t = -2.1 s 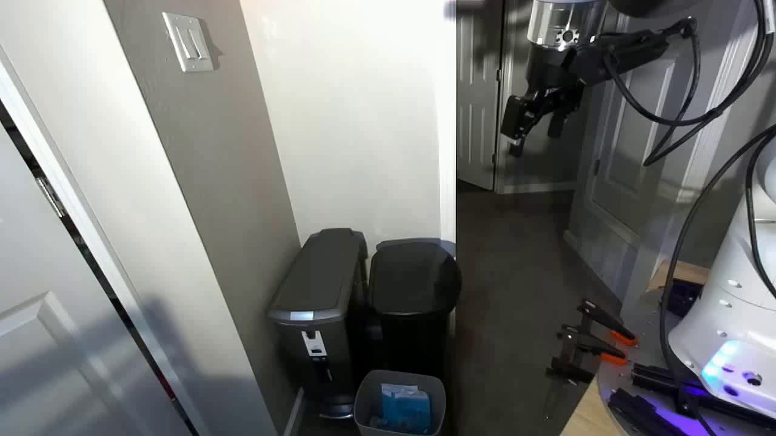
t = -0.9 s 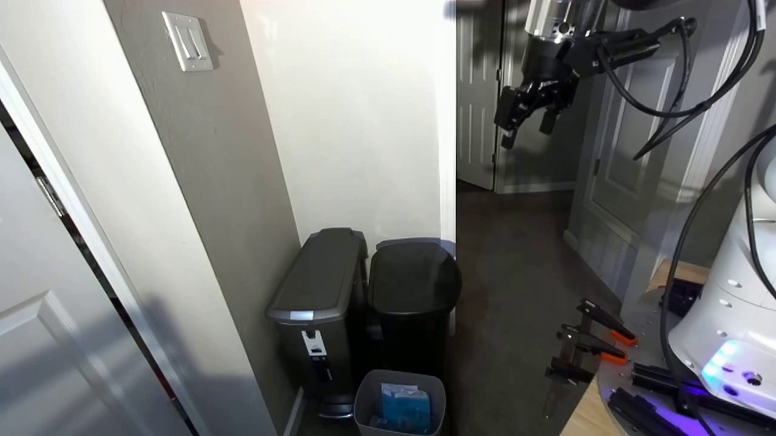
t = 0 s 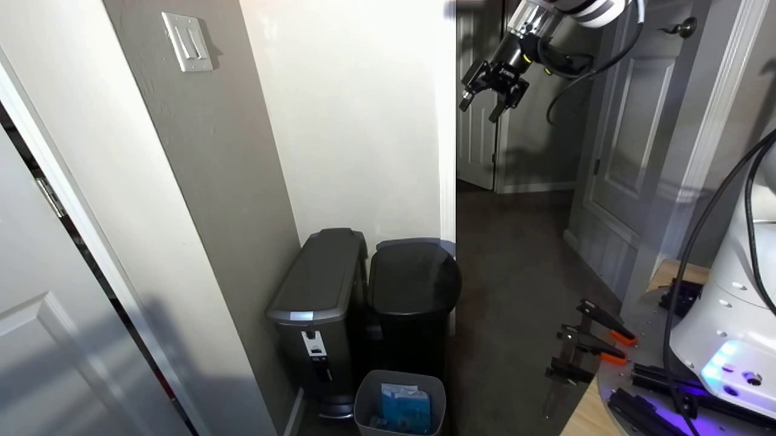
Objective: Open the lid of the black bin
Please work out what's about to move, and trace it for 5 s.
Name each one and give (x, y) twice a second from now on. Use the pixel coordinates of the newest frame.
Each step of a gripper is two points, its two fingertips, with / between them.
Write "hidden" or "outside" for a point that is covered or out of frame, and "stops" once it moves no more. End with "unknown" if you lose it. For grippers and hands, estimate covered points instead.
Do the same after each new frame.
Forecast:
gripper: (490, 122)/(463, 112) (469, 148)/(444, 132) (471, 161)/(451, 139) (471, 163)/(450, 140) (472, 161)/(451, 138) (474, 146)/(458, 120) (468, 151)/(456, 125) (460, 161)/(450, 135) (458, 164)/(448, 139) (461, 170)/(452, 145) (467, 184)/(457, 159)

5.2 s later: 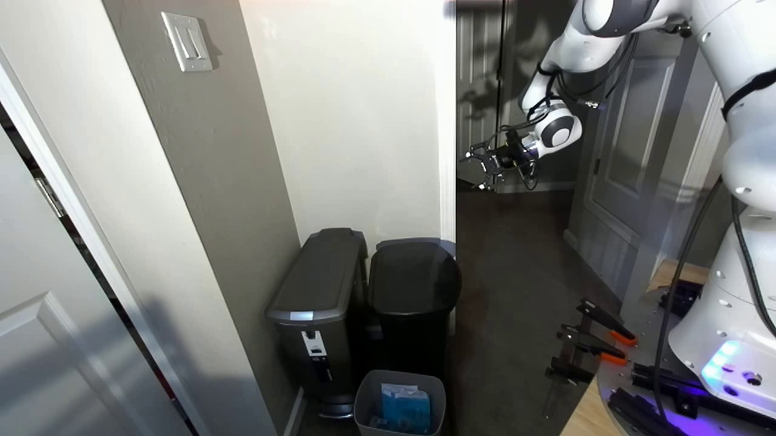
gripper: (470, 188)/(460, 164) (475, 193)/(464, 169) (475, 194)/(464, 170) (467, 209)/(456, 186) (461, 229)/(451, 207) (457, 243)/(449, 221) (461, 252)/(452, 231) (462, 263)/(452, 242) (464, 274)/(451, 254) (460, 278)/(447, 256) (459, 272)/(446, 250)

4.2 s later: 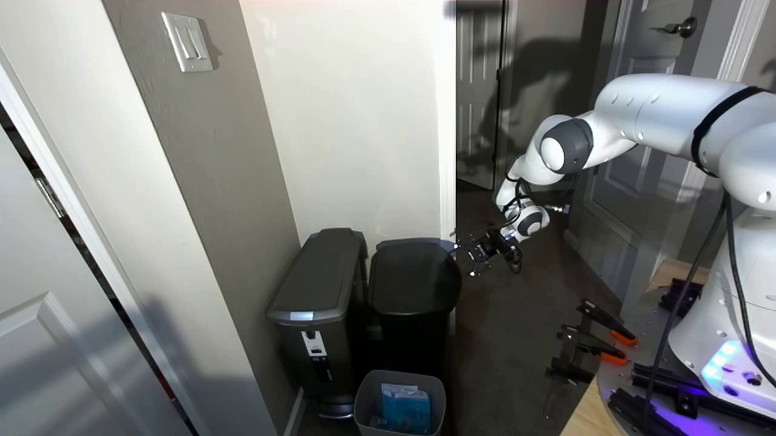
black bin lid: (415, 277) (414, 275) (414, 273) (413, 270) (411, 266) (408, 263) (405, 258) (402, 255) (398, 253) (394, 251) (389, 250)
gripper: (463, 276)/(450, 255) (459, 277)/(447, 256) (457, 266)/(445, 244) (456, 259)/(444, 237) (448, 255)/(436, 232) (440, 250)/(427, 227) (433, 239)/(420, 215) (429, 227)/(414, 205) (421, 225)/(405, 204) (411, 224)/(393, 204) (402, 217)/(384, 198)

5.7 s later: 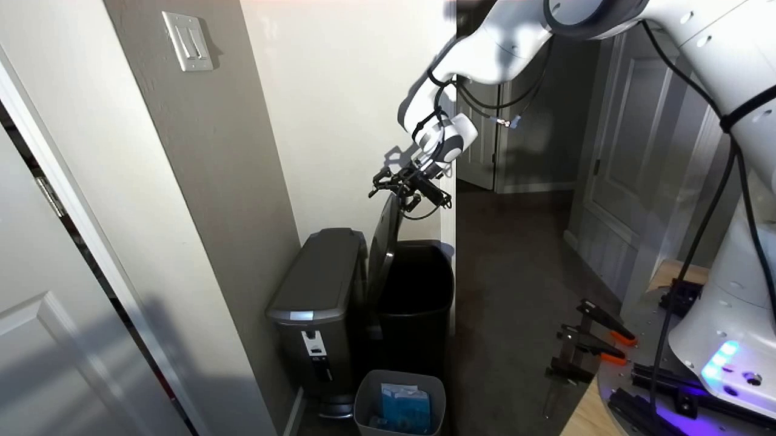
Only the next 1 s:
black bin lid: (383, 248) (377, 248) (357, 250)
gripper: (390, 215)/(370, 198) (381, 215)/(358, 200) (364, 215)/(338, 202)

